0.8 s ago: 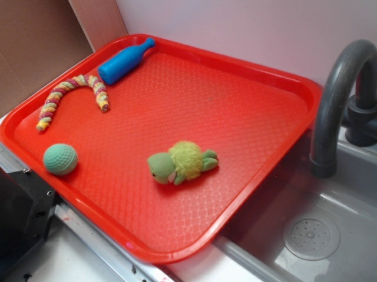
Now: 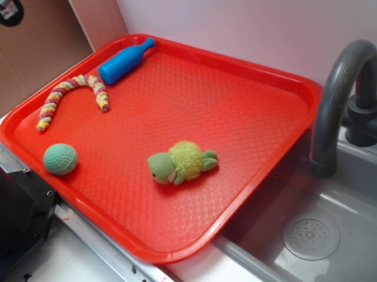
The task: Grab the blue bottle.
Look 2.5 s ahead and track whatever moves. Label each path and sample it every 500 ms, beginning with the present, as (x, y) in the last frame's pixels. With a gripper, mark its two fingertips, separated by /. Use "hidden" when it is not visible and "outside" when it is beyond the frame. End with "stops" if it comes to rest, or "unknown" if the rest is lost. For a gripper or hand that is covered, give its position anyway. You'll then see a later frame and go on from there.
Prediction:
robot's right gripper: outside/(10, 17) (7, 15)/(37, 33) (49, 31)/(76, 44) (85, 41)/(108, 50) (100, 56)/(121, 65) (118, 68)/(136, 77)

